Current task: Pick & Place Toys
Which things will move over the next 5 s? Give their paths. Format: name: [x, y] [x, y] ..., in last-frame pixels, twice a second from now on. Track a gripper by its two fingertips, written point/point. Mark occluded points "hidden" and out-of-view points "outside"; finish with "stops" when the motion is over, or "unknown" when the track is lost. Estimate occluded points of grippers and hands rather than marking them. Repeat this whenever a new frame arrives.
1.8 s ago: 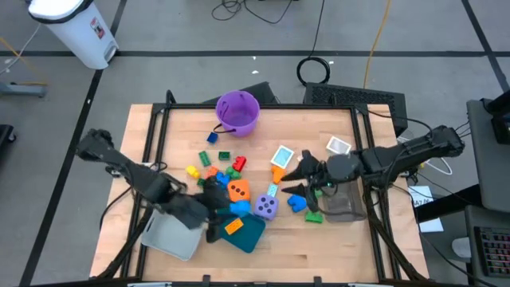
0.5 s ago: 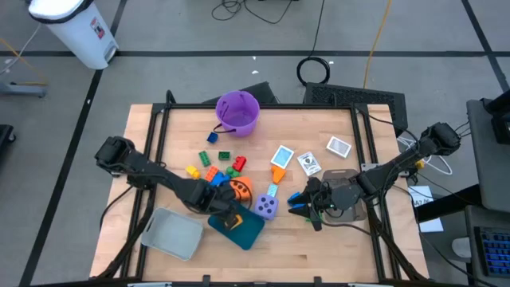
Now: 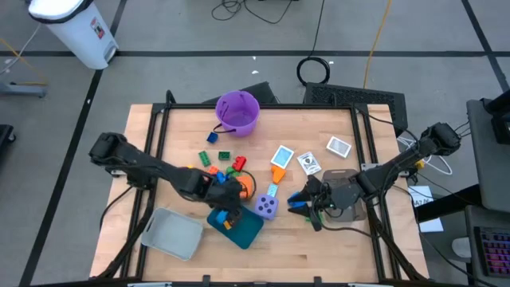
robot's left gripper: [236, 204]/[243, 213] [231, 166]/[237, 176] [203, 156]/[213, 161] [194, 145]/[206, 149] [202, 133]/[212, 138] [205, 132]/[216, 139] [206, 135]/[220, 143] [206, 136]/[218, 142] [210, 138]/[217, 140] [209, 140]/[214, 142] [205, 138]/[210, 140]
robot's right gripper: [288, 210]/[288, 201] [283, 201]/[284, 193] [283, 198]/[283, 190] [279, 184]/[281, 177] [279, 182]/[280, 175] [277, 167]/[280, 162] stops

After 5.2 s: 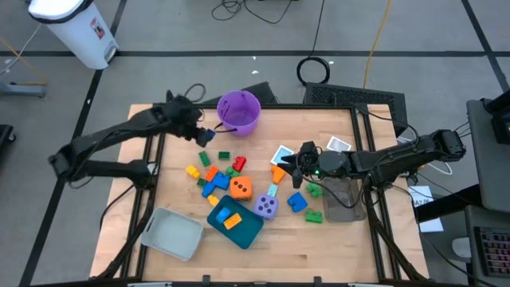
small dark blue block: [210, 135] [214, 145] [234, 162] [252, 168] [256, 169] [260, 169] [259, 170] [254, 182] [248, 202] [253, 215] [259, 224]
robot's left gripper: [208, 135]/[212, 138] [212, 147]/[213, 151] [238, 163]/[237, 167] [255, 168]/[255, 173] [260, 168]/[260, 173] [260, 168]/[260, 173] [260, 166]/[259, 174] [246, 142]/[241, 150] [221, 119]/[216, 129] [227, 126]/[224, 134] [230, 129]/[228, 137]
robot's right gripper: [277, 164]/[281, 159] [275, 159]/[277, 154] [271, 165]/[269, 159] [262, 169]/[260, 160] [261, 168]/[259, 160] [260, 167]/[259, 162] [262, 166]/[261, 161] [252, 183]/[252, 175] [239, 209]/[239, 201] [246, 224]/[246, 218] [261, 226]/[261, 220]

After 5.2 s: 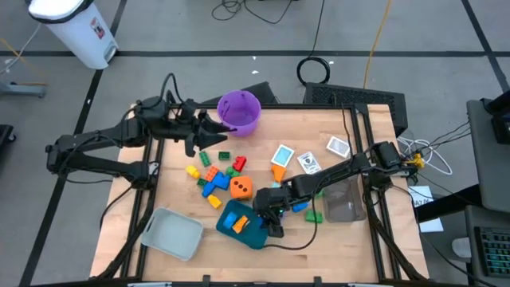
teal bin: [244, 224] [254, 217] stops
orange domino: [241, 224] [251, 217] stops
purple foam die: hidden hidden [286, 195] [285, 195] [284, 195] hidden hidden [284, 186] [285, 179] stops
blue-backed card deck: [282, 155] [284, 147] stops
orange block: [278, 173] [289, 163] [289, 162] hidden hidden hidden [289, 162] hidden hidden hidden hidden
pale turquoise domino: [274, 189] hidden hidden [288, 179] hidden hidden hidden hidden hidden hidden hidden
robot's left gripper: [230, 129]/[228, 137] [230, 130]/[228, 137] [230, 139]/[227, 147] [220, 151]/[215, 162] [212, 147]/[210, 160] [212, 143]/[211, 156] stops
robot's right gripper: [267, 223]/[266, 216] [263, 217]/[262, 206] [242, 201]/[243, 191] [252, 188]/[252, 177] [275, 182]/[279, 171] [285, 200]/[289, 189] [285, 197]/[288, 187] [286, 182]/[290, 173] [283, 173]/[289, 165] [280, 166]/[287, 158] [280, 170]/[292, 159]

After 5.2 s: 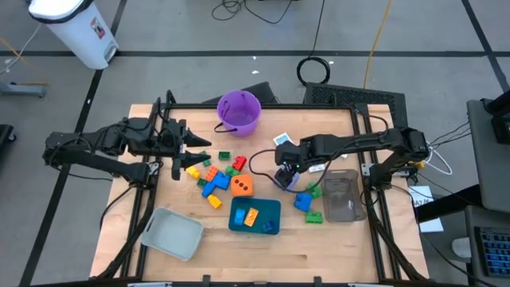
purple foam die: [286, 178] [285, 178] [283, 178] [282, 179] [280, 181] [278, 182] [279, 180] [280, 178] [294, 172] [310, 167] [331, 173]
robot's right gripper: [281, 176]/[295, 162] [281, 183]/[294, 169] [278, 184]/[290, 172] [278, 182]/[289, 171] [280, 182]/[291, 173] [278, 184]/[289, 178] [280, 183]/[288, 177] [278, 179]/[286, 174] [283, 166]/[289, 162] [312, 166]/[318, 163] [340, 175]/[346, 172]

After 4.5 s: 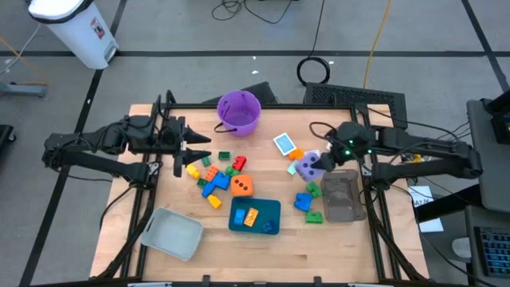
purple foam die: [310, 167] [331, 173] [341, 178] [338, 180] [335, 181] [333, 183] stops
robot's left gripper: [212, 141]/[212, 152] [212, 136]/[212, 148] [212, 134]/[213, 146] [212, 134]/[213, 146] [212, 134]/[213, 146] [212, 134]/[213, 145] [212, 132]/[213, 144] stops
robot's right gripper: [312, 166]/[318, 163] [340, 175]/[346, 172] [342, 176]/[349, 173] [337, 177]/[344, 174] [336, 178]/[344, 176] [332, 178]/[341, 175] [316, 165]/[322, 164] [313, 122]/[312, 122] [308, 131]/[317, 126] [331, 147]/[337, 135] [338, 146]/[346, 134]

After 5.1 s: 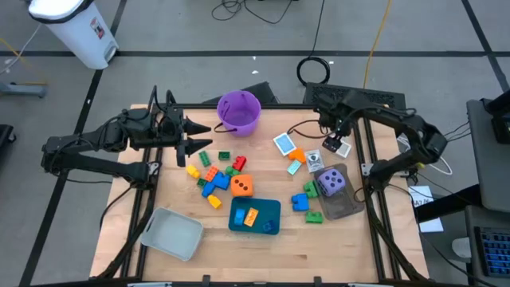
grey-backed card deck: [339, 146] [339, 146] [339, 146] [339, 145] [341, 144] [341, 142] hidden hidden [304, 100] [277, 118] [261, 136]
robot's left gripper: [212, 129]/[213, 140] [222, 135]/[223, 146] [226, 136]/[226, 147] [225, 132]/[226, 142] [225, 131]/[226, 140] [225, 131]/[226, 140] [225, 131]/[226, 140] [226, 128]/[226, 137] [226, 126]/[226, 134] [247, 127]/[246, 135] [256, 129]/[254, 137]
robot's right gripper: [337, 146]/[345, 134] [334, 147]/[342, 132] [337, 152]/[345, 138] [337, 156]/[345, 142] [336, 155]/[345, 141] [338, 152]/[344, 142] [346, 148]/[349, 144] [336, 131]/[338, 129] [300, 94]/[302, 93] [268, 132]/[268, 129] [252, 145]/[252, 142]

